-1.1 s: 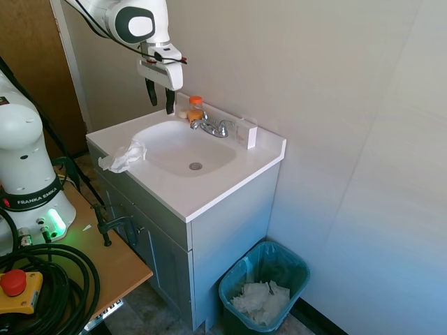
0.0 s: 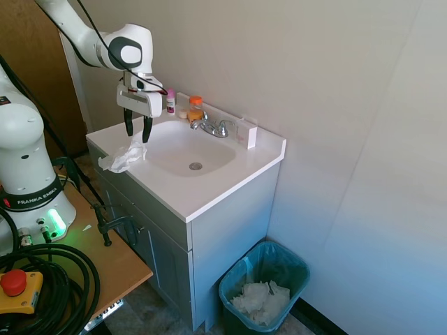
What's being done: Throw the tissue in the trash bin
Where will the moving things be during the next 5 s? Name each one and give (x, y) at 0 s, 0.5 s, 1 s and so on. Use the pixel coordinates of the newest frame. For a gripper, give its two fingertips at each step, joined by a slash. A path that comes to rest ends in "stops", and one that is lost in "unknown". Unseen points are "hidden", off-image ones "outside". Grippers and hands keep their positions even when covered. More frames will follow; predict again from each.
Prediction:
crumpled white tissue: (123, 157) (120, 158) (118, 158) (122, 155) (148, 139) (173, 124) (226, 144) (261, 195) (260, 226) (254, 259) (248, 291)
robot gripper: (130, 135)/(145, 142) (127, 147)/(142, 155) (129, 148)/(141, 156) (138, 143)/(144, 150) (163, 127)/(167, 132) (188, 111)/(190, 114) (240, 130)/(241, 133) (277, 187)/(278, 189) (278, 213)/(279, 216) (277, 196)/(277, 201) (275, 179)/(276, 187)

